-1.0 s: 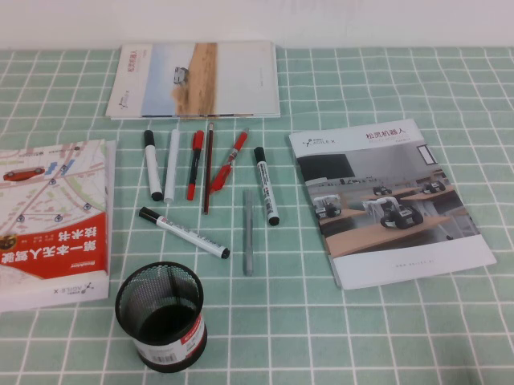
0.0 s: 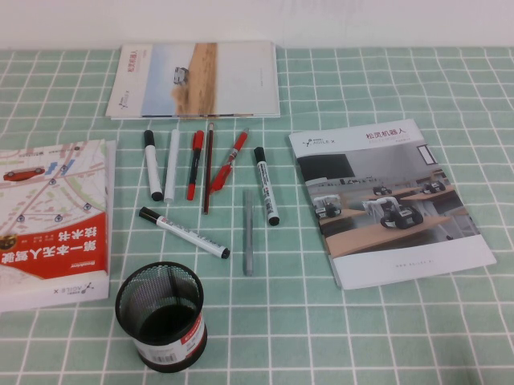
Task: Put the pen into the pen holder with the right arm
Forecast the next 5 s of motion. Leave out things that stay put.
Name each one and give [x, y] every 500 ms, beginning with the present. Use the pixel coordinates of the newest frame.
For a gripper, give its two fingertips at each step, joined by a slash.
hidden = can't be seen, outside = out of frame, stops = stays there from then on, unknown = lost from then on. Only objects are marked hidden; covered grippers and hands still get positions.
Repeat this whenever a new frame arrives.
gray pen: [249, 233] [249, 233] [249, 233] [249, 233] [249, 233] [249, 233] [249, 233] [249, 233] [254, 231] [261, 222] [269, 189]
black robot gripper: outside outside outside outside outside [321, 227]/[313, 208] [240, 221]/[258, 213] [235, 229]/[255, 225] [246, 232]/[259, 229] [255, 222]/[266, 219] [264, 193]/[263, 182]

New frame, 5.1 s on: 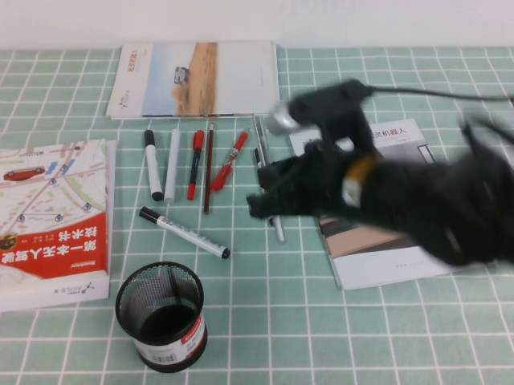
gray pen: [270, 180] [173, 211] [149, 257] [152, 285] [154, 289] stops
black robot gripper: [267, 185]/[261, 172] [164, 215]/[171, 201] [140, 261]/[149, 245] [147, 261]/[166, 235] [257, 272]/[271, 253] [373, 293]/[380, 284] outside outside outside outside outside

